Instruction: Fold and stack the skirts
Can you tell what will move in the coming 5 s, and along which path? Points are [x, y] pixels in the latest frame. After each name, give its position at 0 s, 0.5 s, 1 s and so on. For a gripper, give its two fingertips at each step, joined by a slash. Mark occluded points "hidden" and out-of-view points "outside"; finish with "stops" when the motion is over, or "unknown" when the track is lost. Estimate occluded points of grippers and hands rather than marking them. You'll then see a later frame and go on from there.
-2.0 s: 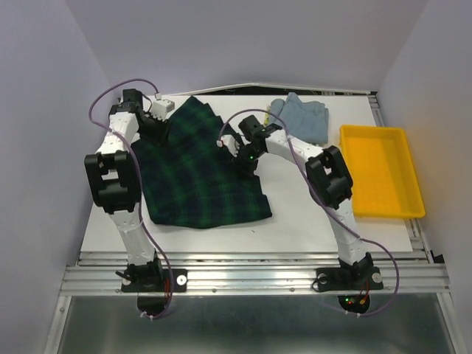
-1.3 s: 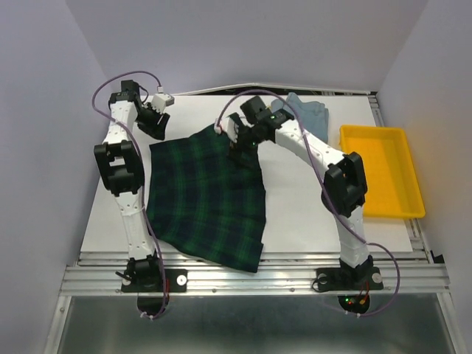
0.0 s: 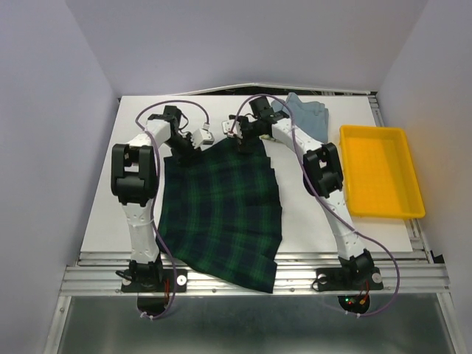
dark green plaid skirt: [221, 210] [221, 212] [221, 212] [220, 193] [219, 174] [218, 159] [212, 155] [211, 150] [213, 158] [209, 164] [209, 164]
robot's left gripper: [189, 161]/[190, 166] [183, 146]/[188, 153] [181, 157]/[184, 162] [180, 138]/[180, 138] [165, 104]/[165, 104] [172, 171]/[172, 171] [168, 134]/[168, 134] [171, 130]/[171, 130] [171, 161]/[171, 161] [163, 180]/[170, 195] [160, 136]/[168, 144]
robot's right gripper: [235, 152]/[230, 132] [240, 158]/[236, 148] [238, 152]/[238, 152] [233, 112]/[233, 112] [235, 87]/[235, 87] [238, 174]/[238, 174] [236, 146]/[236, 146] [236, 145]/[236, 145] [233, 172]/[233, 172] [246, 176]/[249, 162] [241, 147]/[245, 135]

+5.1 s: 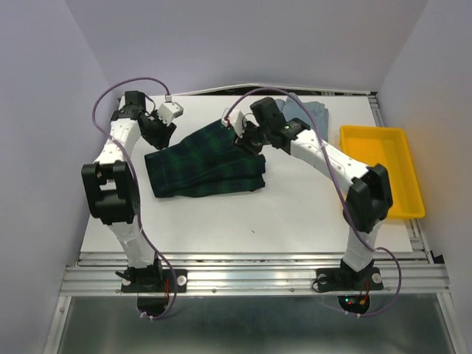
dark green plaid skirt: [209, 164] [198, 170] [187, 164] [187, 164] [188, 165] [188, 165] [188, 165] [186, 162] stops
robot's left gripper: [161, 138]/[168, 145] [154, 182]/[156, 183] [157, 145]/[168, 152] [203, 146]/[212, 150] [213, 151]/[213, 151] [221, 162]/[223, 163] [219, 156]/[228, 162] [171, 153]/[181, 156] [174, 184]/[174, 184] [170, 163]/[182, 169] [168, 188]/[177, 202]
robot's right gripper: [239, 153]/[243, 142] [245, 173]/[247, 168] [230, 138]/[238, 131] [232, 150]/[241, 150] [233, 159]/[233, 159] [232, 152]/[241, 155] [230, 146]/[242, 157] [218, 144]/[230, 154] [215, 128]/[215, 128] [221, 142]/[237, 141] [211, 176]/[224, 185]

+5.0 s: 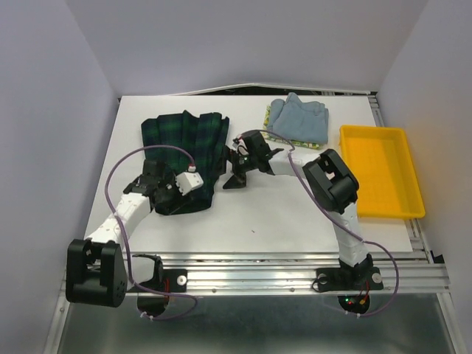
dark green plaid skirt: [184, 159] [184, 161] [184, 162] [185, 162] [185, 162] [186, 163] [188, 170] [197, 183] [203, 191] [209, 199] [210, 202]
robot's left gripper: [170, 190]/[178, 205] [176, 193]/[184, 213] [177, 188]/[186, 210] [182, 198]/[189, 219] [179, 195]/[183, 202] [180, 204]/[180, 204] [183, 209]/[183, 209] [186, 222]/[186, 222] [190, 215]/[190, 215] [192, 191]/[192, 191] [192, 188]/[192, 188]
robot's right gripper: [210, 177]/[223, 187] [211, 194]/[214, 196] [209, 191]/[209, 191] [208, 185]/[208, 185] [210, 187]/[210, 187] [223, 167]/[232, 182] [221, 106]/[232, 105] [198, 136]/[207, 129] [196, 176]/[197, 174] [203, 190]/[203, 190] [198, 175]/[200, 172]

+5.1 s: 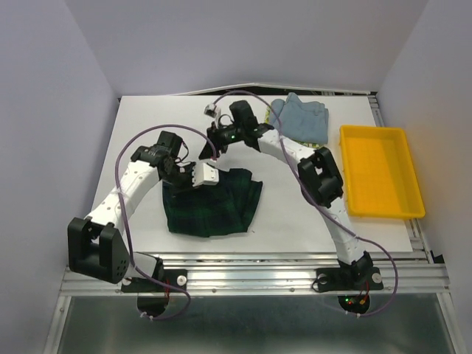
dark green plaid skirt: [210, 202] [211, 201] [212, 198] [214, 197] [216, 198] [217, 197] [218, 196] [220, 195] [222, 185] [224, 173] [224, 170]
robot's left gripper: [192, 192]/[192, 192] [194, 190]/[194, 190] [200, 178]/[200, 178] [207, 177]/[207, 177] [211, 178]/[211, 178] [215, 172]/[216, 180] [205, 144]/[219, 160] [207, 179]/[210, 180] [210, 176]/[211, 176] [183, 126]/[201, 138] [210, 150]/[215, 171]
robot's right gripper: [199, 158]/[202, 154] [214, 169]/[214, 169] [210, 185]/[210, 185] [209, 185]/[209, 185] [213, 179]/[213, 179] [245, 134]/[253, 133] [249, 124]/[256, 124] [220, 196]/[226, 194] [238, 182]/[244, 180] [245, 161]/[259, 155] [256, 173]/[273, 175]

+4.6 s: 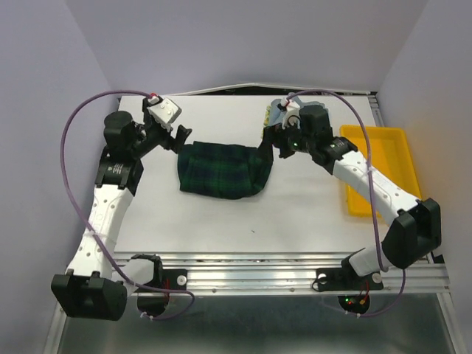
dark green plaid skirt: [224, 170] [223, 170] [224, 169] [225, 168] [222, 169] [219, 170] [220, 171] [221, 171] [223, 168] [235, 153] [252, 123]
robot's left gripper: [174, 112]/[193, 129] [218, 176]/[217, 198] [231, 185]/[228, 202] [236, 190]/[236, 190] [238, 186]/[238, 186] [221, 169]/[226, 179] [174, 182]/[188, 177] [187, 195]/[199, 185] [205, 192]/[206, 191] [218, 165]/[218, 165] [233, 136]/[233, 136]
robot's right gripper: [254, 153]/[271, 145] [258, 187]/[274, 193] [252, 186]/[265, 198] [240, 181]/[251, 192] [232, 176]/[242, 187] [235, 182]/[237, 184] [240, 181]/[241, 182] [240, 181]/[241, 182] [240, 178]/[241, 179] [250, 166]/[252, 166] [262, 141]/[264, 141]

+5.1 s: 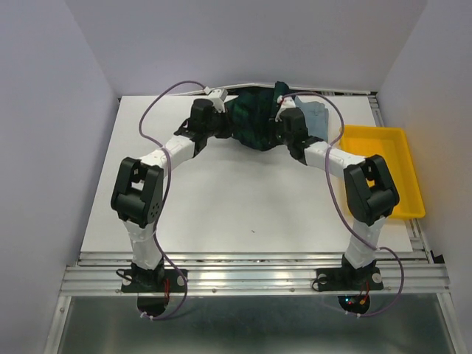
dark green plaid skirt: [256, 117] [278, 105] [301, 94] [299, 107] [300, 109] [299, 110] [298, 110] [300, 108] stops
robot's left gripper: [239, 128]/[239, 128] [269, 98]/[269, 98] [279, 112]/[279, 112] [276, 121]/[276, 121] [264, 117]/[276, 120] [237, 90]/[252, 93] [208, 93]/[224, 94] [204, 103]/[221, 106] [195, 103]/[214, 108] [189, 126]/[209, 135] [201, 160]/[219, 172]
robot's right gripper: [267, 133]/[269, 133] [300, 102]/[303, 102] [315, 106]/[317, 106] [310, 122]/[319, 125] [317, 110]/[335, 117] [315, 81]/[320, 82] [292, 98]/[297, 99] [284, 97]/[298, 99] [285, 84]/[301, 83] [294, 155]/[313, 153] [297, 172]/[316, 169]

